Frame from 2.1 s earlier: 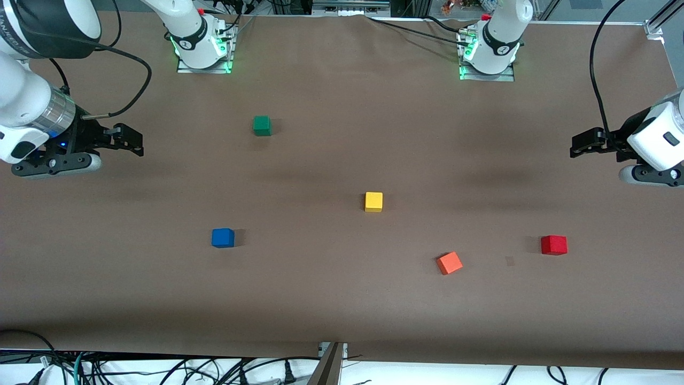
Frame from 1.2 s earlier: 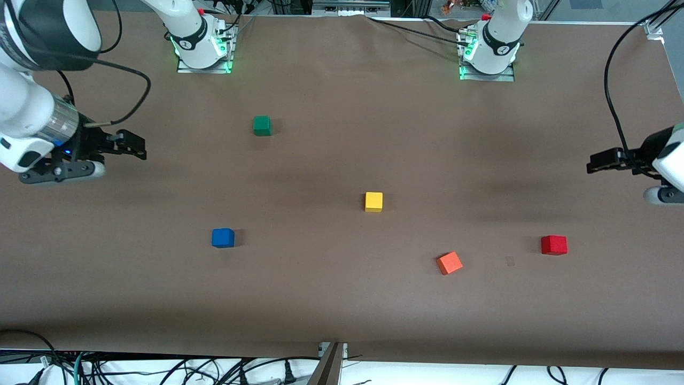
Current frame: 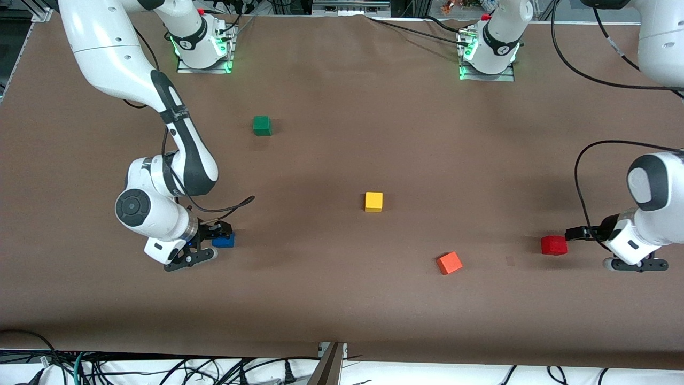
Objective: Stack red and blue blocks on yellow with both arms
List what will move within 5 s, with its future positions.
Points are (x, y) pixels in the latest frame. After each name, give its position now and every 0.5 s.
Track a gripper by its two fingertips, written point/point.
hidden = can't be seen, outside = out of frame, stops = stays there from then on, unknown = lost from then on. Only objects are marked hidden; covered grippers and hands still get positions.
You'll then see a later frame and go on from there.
blue block: (222, 237) (222, 237) (223, 237) (220, 238) (206, 231) (196, 219) (197, 220) (197, 220) (198, 220) (199, 220) (212, 216)
red block: (554, 245) (554, 245) (554, 245) (553, 247) (518, 251) (444, 233) (395, 206) (383, 199) (376, 196) stops
robot's left gripper: (567, 237)/(599, 237) (549, 241)/(578, 242) (545, 242)/(572, 243) (546, 244)/(563, 245) (513, 248)/(531, 252) (437, 230)/(455, 234) (379, 200)/(396, 206) (373, 195)/(389, 200) (369, 192)/(385, 197) stops
robot's right gripper: (198, 245)/(226, 237) (210, 241)/(237, 237) (218, 241)/(234, 239) (212, 241)/(229, 240) (196, 233)/(215, 232) (187, 221)/(207, 220) (188, 222)/(208, 220) (188, 222)/(208, 220) (189, 222)/(209, 220) (190, 221)/(209, 220) (198, 219)/(217, 218)

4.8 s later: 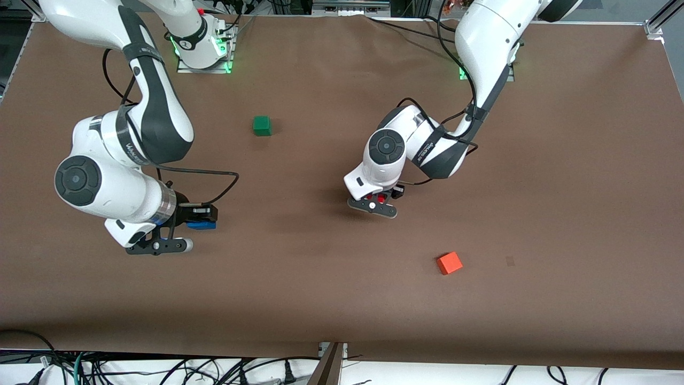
blue block: (201, 219) (230, 212) (294, 197) (353, 193) (373, 191) stops
robot's left gripper: (368, 191)/(385, 195) (369, 196)/(399, 202) (448, 220)/(487, 218) (551, 202)/(595, 200) (578, 193)/(622, 191) (580, 178)/(624, 176) (575, 158)/(618, 155) stops
robot's right gripper: (193, 220)/(212, 220) (219, 212)/(239, 214) (282, 194)/(301, 199) (347, 191)/(365, 196) (366, 191)/(383, 196) (369, 187)/(386, 192) (368, 188)/(385, 193) (363, 186)/(389, 194) (342, 192)/(371, 203) (255, 189)/(289, 204) (142, 163)/(177, 168)

